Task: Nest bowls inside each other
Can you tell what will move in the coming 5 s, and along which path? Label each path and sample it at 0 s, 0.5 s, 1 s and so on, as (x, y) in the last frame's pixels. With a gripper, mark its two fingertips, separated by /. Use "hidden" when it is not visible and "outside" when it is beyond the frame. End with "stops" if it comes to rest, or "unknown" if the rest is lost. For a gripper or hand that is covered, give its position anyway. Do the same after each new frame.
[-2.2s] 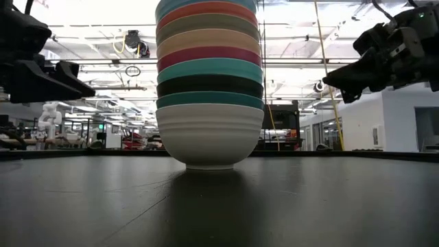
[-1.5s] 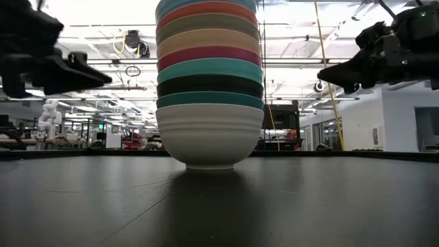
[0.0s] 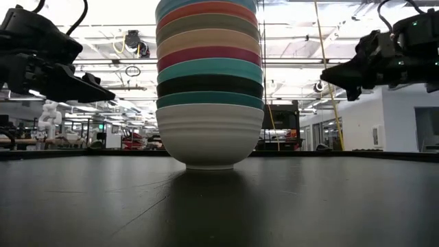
left gripper: (115, 97)/(113, 95) (113, 97)/(111, 95) (111, 97)/(109, 95) (109, 104)/(107, 102) (108, 122)/(107, 119) (109, 126)/(107, 123) (111, 124)/(110, 121) (113, 117)/(112, 114) (110, 115)/(109, 112) (108, 112)/(107, 109) (109, 110)/(108, 108)
right gripper: (320, 77)/(322, 74) (323, 77)/(325, 75) (325, 77)/(327, 75) (330, 90)/(333, 88) (339, 124)/(341, 122) (332, 113)/(334, 111) (333, 100)/(335, 98) (339, 88)/(342, 87) (338, 84)/(341, 83) (337, 78)/(340, 77) (336, 70)/(339, 69)

